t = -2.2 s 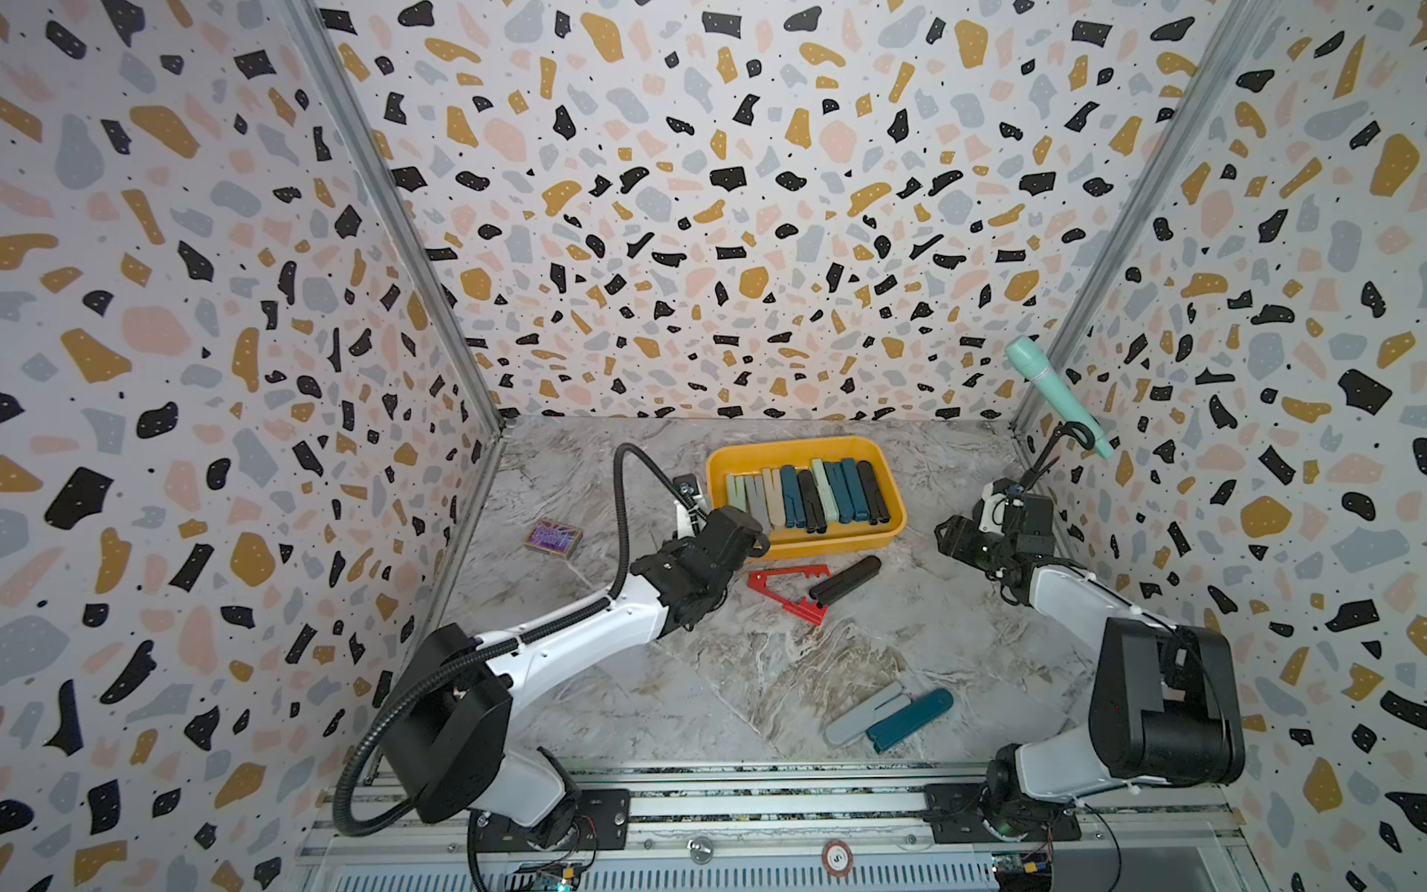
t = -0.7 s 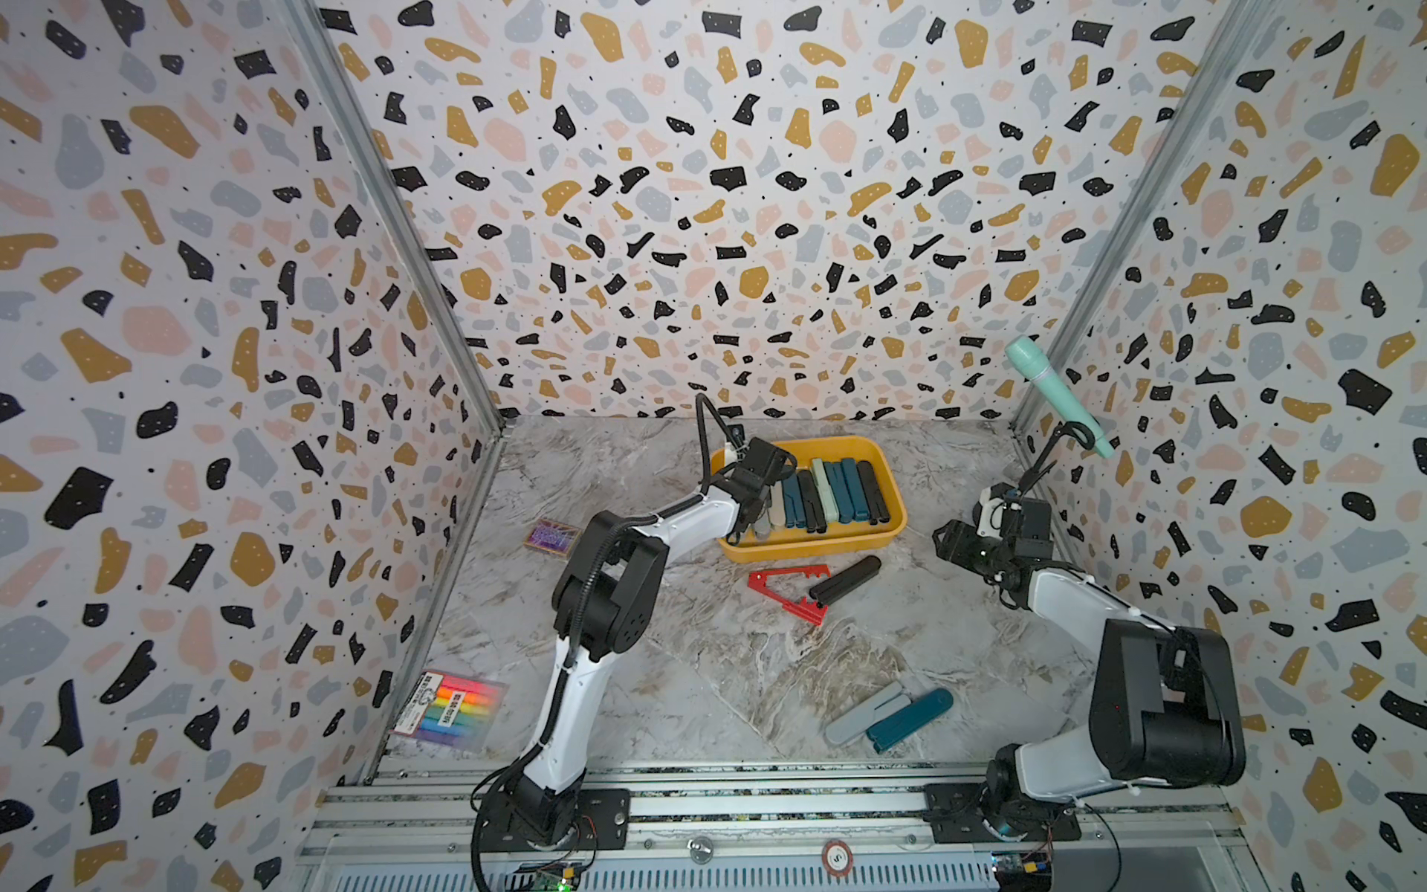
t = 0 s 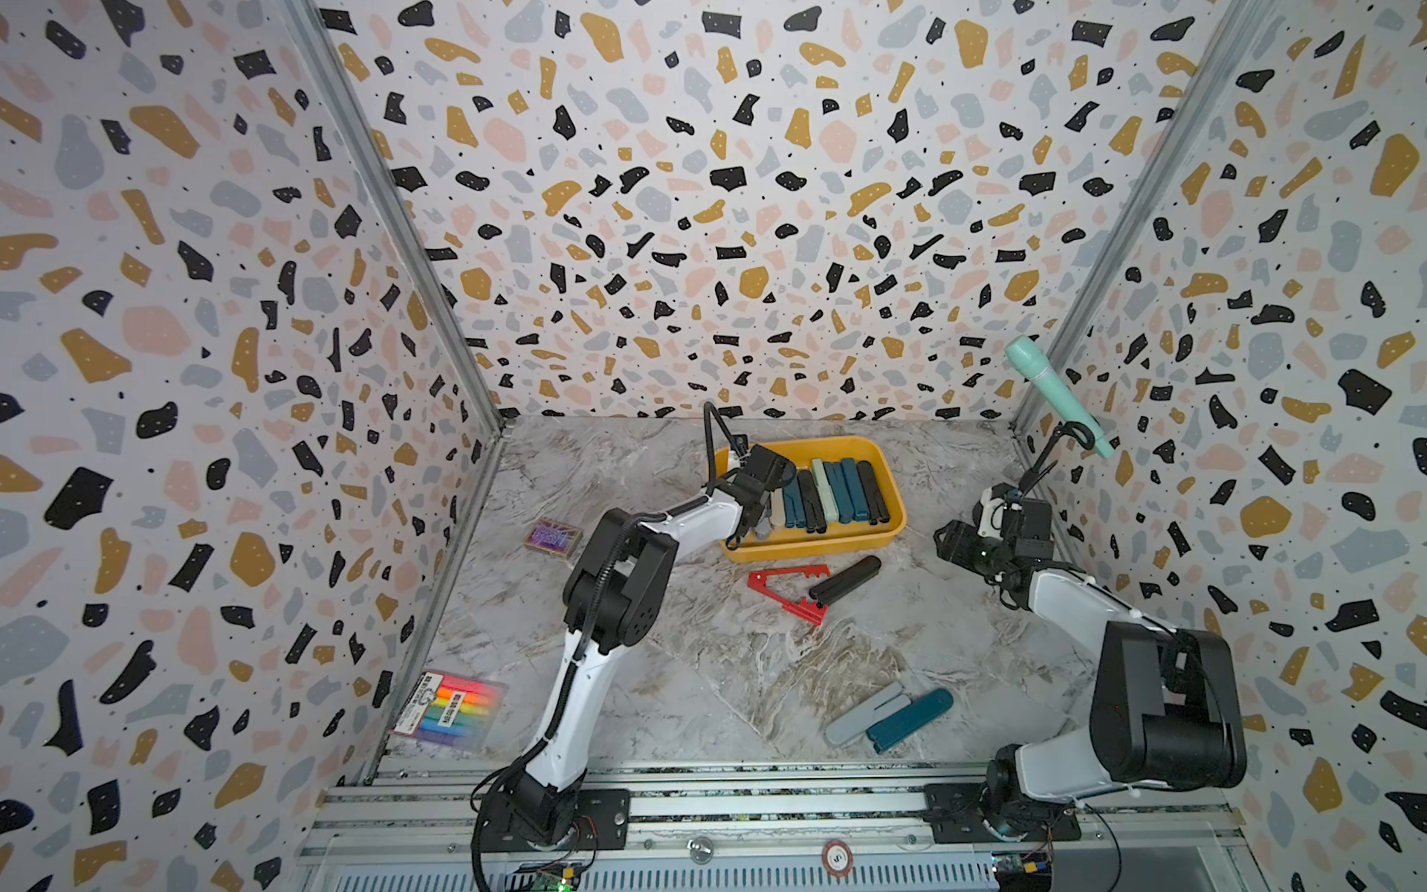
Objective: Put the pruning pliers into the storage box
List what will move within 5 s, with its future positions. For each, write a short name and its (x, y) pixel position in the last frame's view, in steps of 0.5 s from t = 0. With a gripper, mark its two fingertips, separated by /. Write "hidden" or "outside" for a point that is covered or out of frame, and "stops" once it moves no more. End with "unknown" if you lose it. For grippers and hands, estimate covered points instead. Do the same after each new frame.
gray pruning pliers: (865, 714) (865, 714) (865, 714) (865, 714) (865, 714) hidden hidden hidden hidden (823, 504) hidden
robot's left gripper: (732, 495)/(747, 494) (726, 497)/(752, 495) (725, 451)/(767, 446) (732, 476)/(778, 478) (794, 568)/(836, 593) (832, 655)/(864, 701) (841, 688)/(861, 727) (844, 694)/(860, 729) (851, 684)/(859, 700) (817, 615)/(830, 628) (795, 466)/(811, 470)

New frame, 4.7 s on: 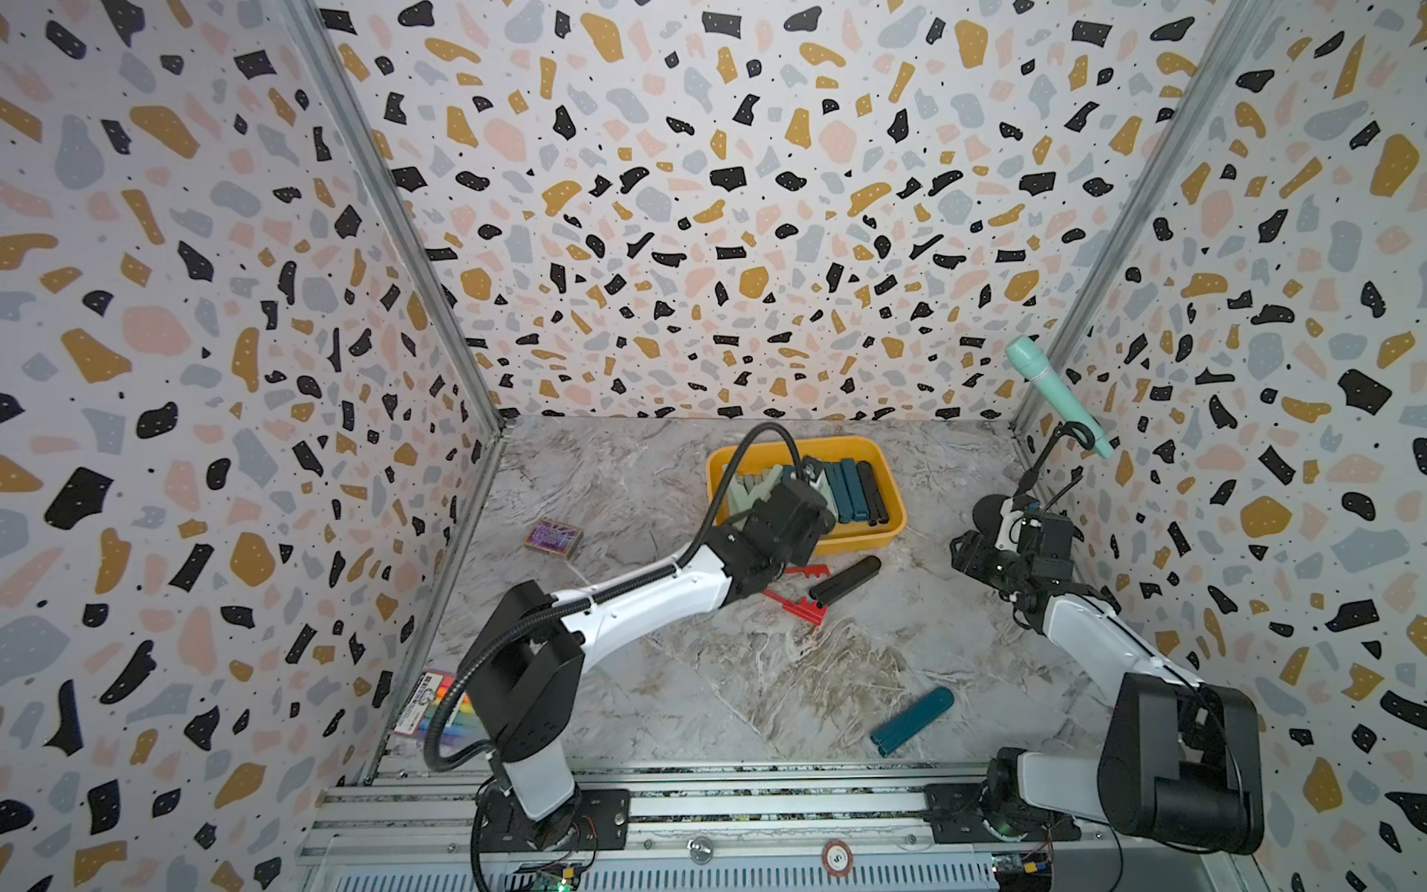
gray pruning pliers: (823, 504) hidden hidden (836, 484) (843, 483) stops
robot's left gripper: (788, 511)/(804, 518) (796, 486)/(811, 490) (789, 500)/(814, 508) (810, 467)/(811, 467) (791, 503)/(802, 506) (790, 479)/(822, 486) (826, 531)/(873, 565) (895, 656)/(931, 711) (896, 689)/(920, 734) (904, 699)/(913, 715) (861, 591)/(872, 603)
robot's right gripper: (953, 543)/(985, 558) (953, 543)/(985, 558) (953, 543)/(985, 558) (953, 543)/(985, 558) (953, 543)/(985, 558) (937, 531)/(970, 544) (1001, 549)/(1039, 576) (1012, 560)/(1048, 589) (1009, 562)/(1045, 591) (1008, 561)/(1042, 590) (975, 550)/(1010, 572)

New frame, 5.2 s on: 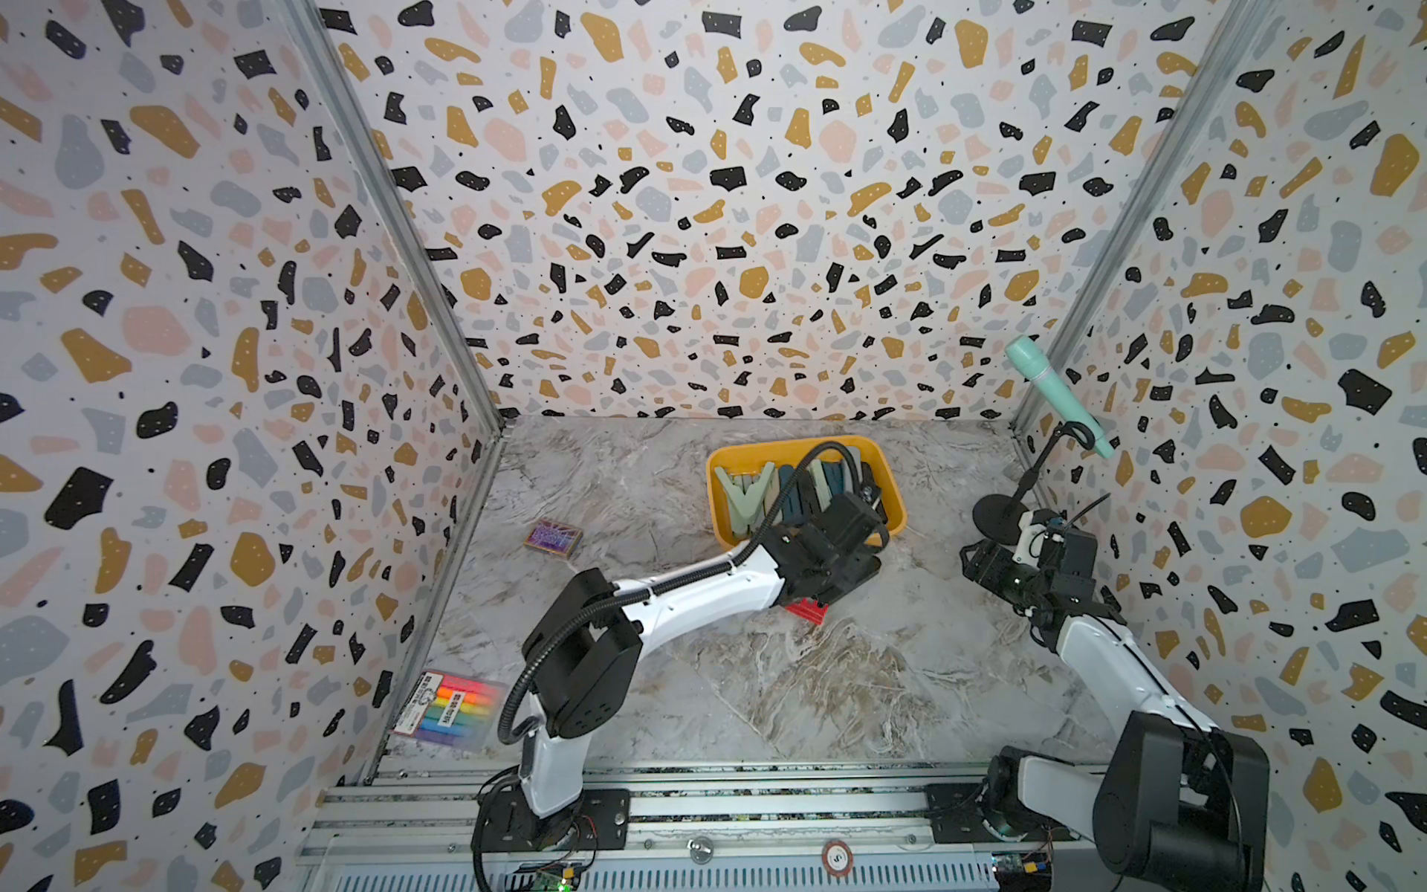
robot's left gripper: (835, 537)/(849, 545) (809, 466)/(822, 469) (794, 497)/(811, 500) (792, 498)/(805, 500) (777, 492)/(790, 494) (760, 492)/(780, 493) (755, 491)/(773, 491) (744, 482)/(775, 482) (737, 480)/(776, 482) (700, 507)/(749, 509) (682, 516)/(732, 519)
robot's right gripper: (963, 551)/(997, 571) (957, 552)/(991, 571) (954, 555)/(988, 574) (954, 554)/(988, 574) (954, 553)/(988, 572) (955, 551)/(989, 571) (955, 551)/(989, 571) (952, 553)/(986, 572) (868, 574)/(900, 591) (839, 565)/(873, 583) (834, 560)/(866, 575)

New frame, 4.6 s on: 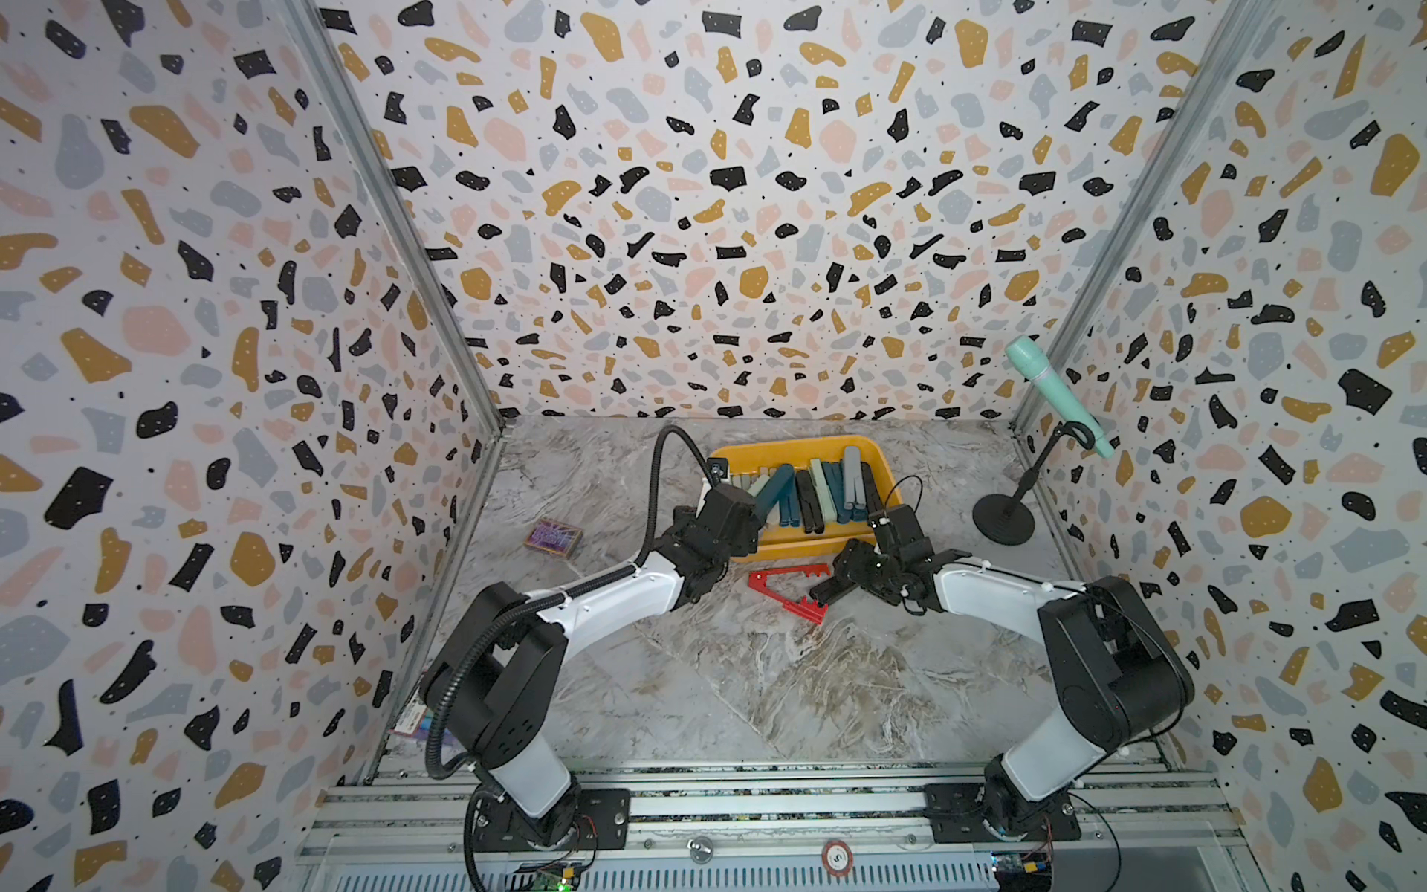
black pruning pliers: (845, 580) (845, 581) (873, 591) (903, 602) (908, 605) (910, 607) (898, 589) (869, 544) (840, 500) (825, 473) (832, 475)
robot's left gripper: (696, 513)/(745, 515) (679, 516)/(730, 519) (662, 516)/(717, 518) (661, 521)/(716, 524) (657, 521)/(714, 522) (658, 524)/(715, 524) (656, 525)/(713, 525) (650, 527)/(707, 524) stops
robot's right gripper: (837, 562)/(870, 580) (836, 561)/(867, 574) (869, 575)/(893, 581) (889, 588)/(914, 589) (896, 591)/(913, 593) (899, 591)/(911, 593) (905, 588)/(921, 591) (882, 496)/(899, 498) (818, 465)/(833, 467) (814, 452)/(829, 453) (838, 465)/(853, 465)

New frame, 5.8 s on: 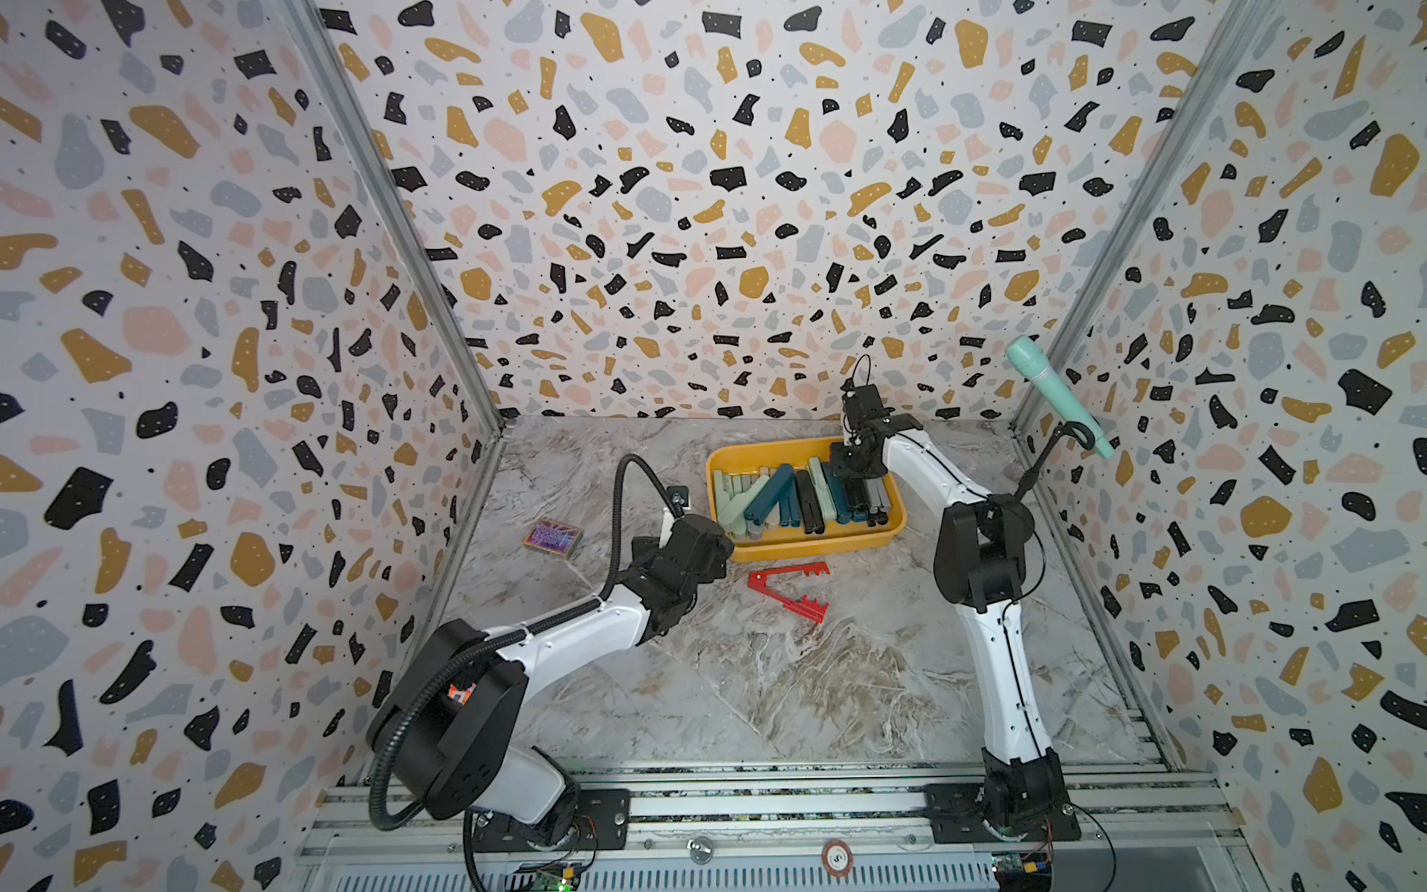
red pruning pliers: (787, 589) (787, 589) (787, 589) (787, 589) (787, 589) (789, 589) (791, 591) (794, 604) (795, 546) (792, 522) (800, 514)
robot's left gripper: (652, 541)/(708, 539) (652, 541)/(709, 539) (650, 540)/(707, 537) (625, 545)/(683, 535) (616, 547)/(675, 533) stops
robot's right gripper: (835, 469)/(853, 468) (831, 452)/(857, 451) (816, 501)/(836, 489) (768, 603)/(777, 586) (776, 622)/(784, 607) (774, 608)/(782, 593) (780, 611)/(788, 596) (788, 610)/(789, 608) (795, 533)/(797, 532) (782, 526)/(783, 525) (799, 510)/(801, 508)

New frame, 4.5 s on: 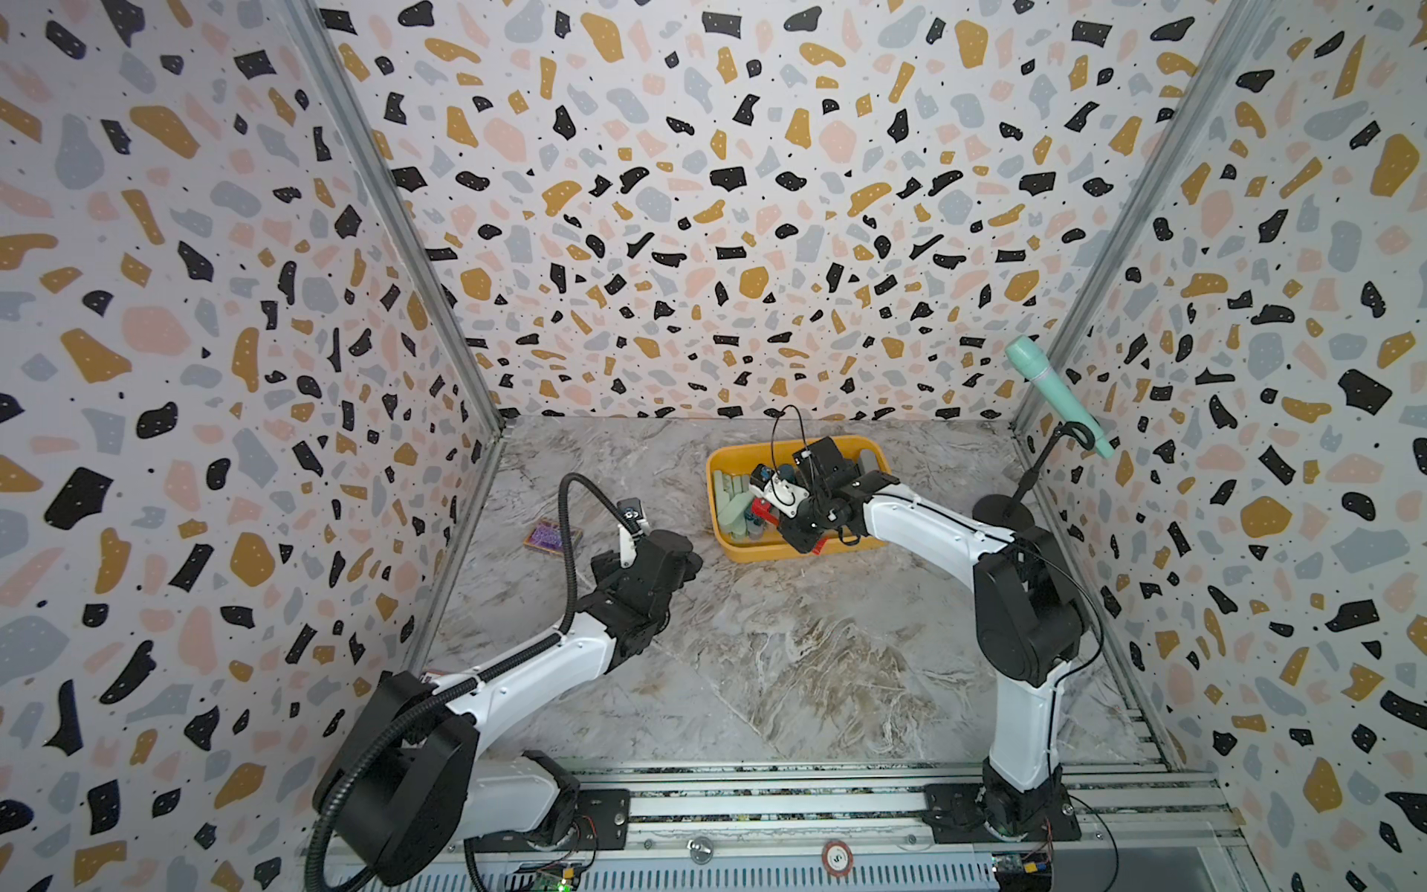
robot's left gripper: (612, 554)/(670, 540) (613, 555)/(671, 542) (613, 555)/(670, 542) (613, 555)/(671, 542) (613, 555)/(670, 541) (606, 553)/(665, 538) (562, 561)/(622, 542) (519, 570)/(577, 544) (510, 583)/(569, 560) stops
robot's right gripper: (782, 526)/(783, 525) (799, 510)/(801, 508) (797, 527)/(797, 525) (803, 536)/(804, 534) (802, 533)/(807, 514) (869, 491)/(891, 475) (938, 527)/(975, 524) (937, 552)/(986, 551) (921, 550)/(976, 548) stops

